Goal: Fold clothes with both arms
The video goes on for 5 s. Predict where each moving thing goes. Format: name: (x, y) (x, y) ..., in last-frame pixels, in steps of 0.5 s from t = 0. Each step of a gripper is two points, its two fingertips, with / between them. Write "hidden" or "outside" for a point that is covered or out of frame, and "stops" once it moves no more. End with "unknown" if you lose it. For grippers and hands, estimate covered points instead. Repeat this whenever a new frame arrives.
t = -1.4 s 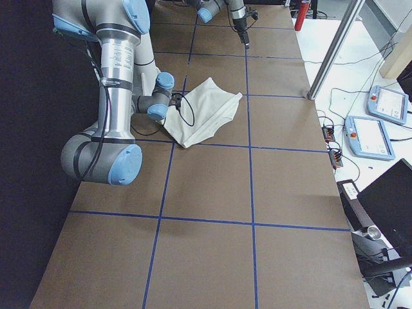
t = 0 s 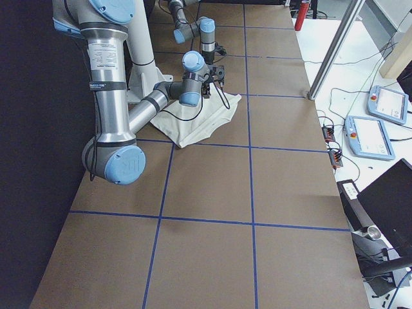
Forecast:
cream cloth garment: (196, 112) (202, 110) (208, 108) (216, 105) (226, 102) (236, 98) (241, 97) stops
robot's left gripper: (206, 76)/(211, 81) (209, 82)/(212, 85) (217, 80)/(218, 81) (245, 79)/(245, 79) (267, 79)/(267, 79) (272, 80)/(273, 80) (272, 67)/(277, 73) (256, 48)/(260, 54) (246, 41)/(249, 45) (245, 42)/(248, 46) (244, 43)/(247, 48)
robot's right gripper: (209, 78)/(209, 94) (212, 78)/(211, 95) (212, 79)/(212, 96) (213, 80)/(212, 97) (215, 84)/(214, 101) (215, 87)/(214, 103) (216, 90)/(215, 106) (214, 93)/(214, 107) (207, 97)/(210, 107) (202, 105)/(206, 113) (202, 108)/(206, 116)

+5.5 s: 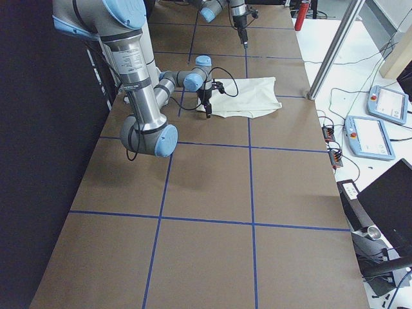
robot's left gripper: (243, 45)/(246, 49) (240, 47)/(243, 52) (239, 48)/(242, 52) (239, 48)/(242, 52) (239, 48)/(242, 52) (239, 49)/(242, 53) (239, 49)/(242, 53) (229, 54)/(234, 57) (200, 69)/(207, 73) (192, 76)/(198, 81) (195, 78)/(201, 83)
robot's right gripper: (204, 109)/(208, 118) (209, 117)/(214, 126) (219, 109)/(224, 120) (232, 99)/(237, 109) (232, 105)/(236, 114) (232, 110)/(236, 119) (236, 120)/(240, 129) (240, 104)/(245, 115) (237, 89)/(241, 101) stops

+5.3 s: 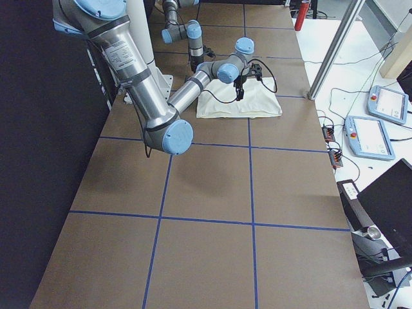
robot's right gripper: (235, 87)/(238, 100) (235, 88)/(238, 101) (234, 88)/(237, 101) (230, 87)/(229, 99) (215, 93)/(209, 103) (208, 101)/(200, 110) (206, 106)/(198, 114) (204, 106)/(197, 115) (204, 106)/(198, 113) (202, 108)/(201, 109) (202, 107)/(202, 107)

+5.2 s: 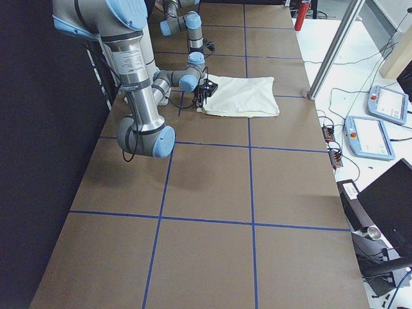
cream cloth garment: (238, 96) (231, 94) (225, 92) (232, 92) (239, 92) (243, 91) (244, 92) (244, 92) (244, 92) (241, 92) (238, 92)
robot's left gripper: (199, 76)/(199, 76) (187, 72)/(187, 72) (190, 65)/(190, 65) (222, 64)/(222, 64) (243, 69)/(243, 69) (250, 69)/(250, 69) (258, 63)/(263, 67) (248, 60)/(253, 64) (238, 70)/(243, 71) (229, 77)/(234, 78) (221, 81)/(225, 82)
robot's right gripper: (201, 106)/(201, 106) (192, 98)/(191, 99) (198, 91)/(197, 91) (224, 91)/(224, 92) (245, 94)/(245, 95) (254, 95)/(254, 96) (266, 91)/(261, 97) (270, 83)/(262, 95) (275, 89)/(269, 102) stops

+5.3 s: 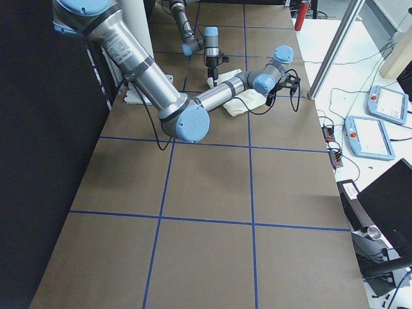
robot's left gripper: (211, 86)/(215, 87) (205, 78)/(208, 79) (211, 62)/(213, 64) (234, 36)/(233, 42) (250, 9)/(245, 17) outside/(243, 2) outside outside stops
robot's right gripper: (274, 92)/(269, 105) (274, 92)/(269, 106) (276, 97)/(271, 110) (279, 126)/(279, 143) (262, 174)/(267, 193) (247, 182)/(252, 204) (241, 171)/(247, 193) (239, 172)/(243, 194) (233, 186)/(236, 209) (236, 193)/(238, 216) (238, 192)/(239, 215)

